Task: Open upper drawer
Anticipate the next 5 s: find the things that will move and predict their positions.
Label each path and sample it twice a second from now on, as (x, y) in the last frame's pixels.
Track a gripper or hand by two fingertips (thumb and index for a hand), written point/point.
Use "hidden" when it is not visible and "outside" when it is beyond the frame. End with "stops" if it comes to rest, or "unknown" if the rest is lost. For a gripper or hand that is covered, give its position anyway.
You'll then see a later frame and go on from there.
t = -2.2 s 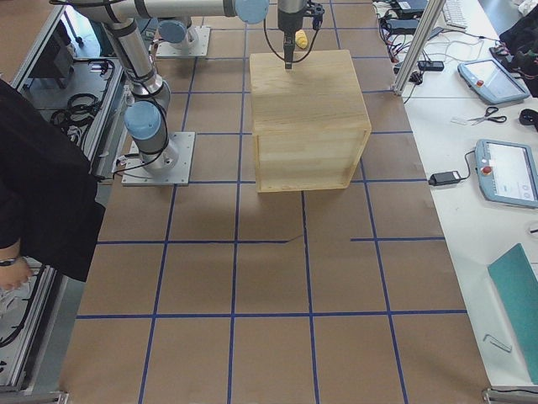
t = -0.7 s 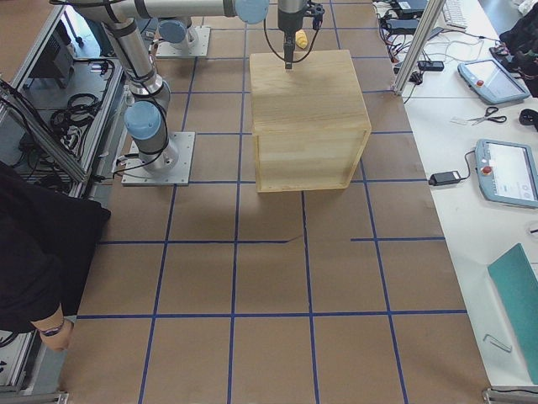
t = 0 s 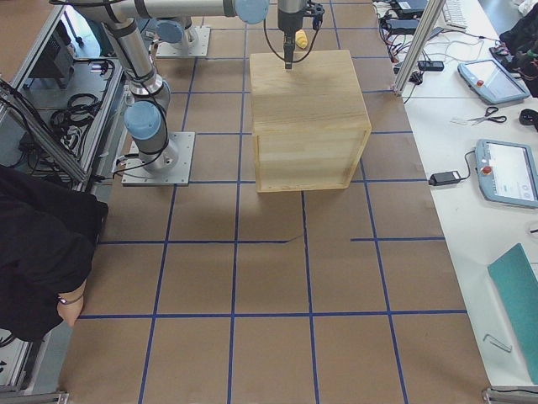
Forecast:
human hand: (77, 316)/(70, 326) (71, 317)/(63, 316) (65, 318)/(57, 307) stops
robot's left gripper: outside (299, 2)/(299, 11) (301, 28)/(301, 35) (301, 44)/(304, 50) (300, 50)/(306, 55) (298, 52)/(305, 58) (296, 54)/(304, 59) (295, 59)/(302, 65) stops

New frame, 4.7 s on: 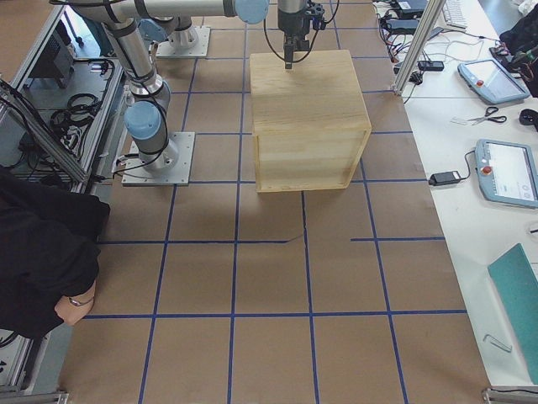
wooden upper drawer: hidden hidden (301, 74) (300, 71) (300, 67) (299, 61) (298, 55) (298, 51) stops
robot's left gripper: (296, 61)/(303, 67) (297, 59)/(304, 66) (297, 57)/(304, 64) (296, 53)/(304, 61) (297, 49)/(305, 56) (298, 43)/(307, 51) (298, 39)/(307, 46) (299, 34)/(308, 41) (299, 29)/(308, 36) (299, 27)/(307, 34) (299, 10)/(307, 18)

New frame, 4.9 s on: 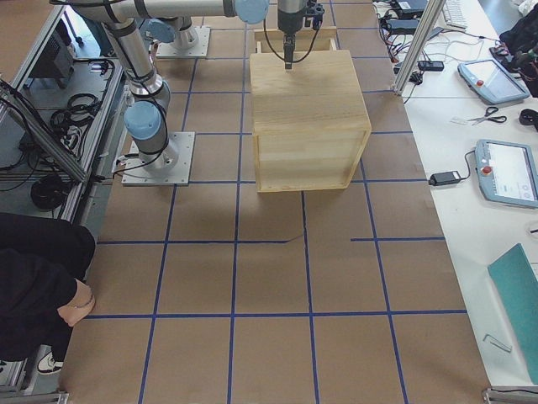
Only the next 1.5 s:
robot's left gripper: (298, 16)/(307, 24) outside outside outside

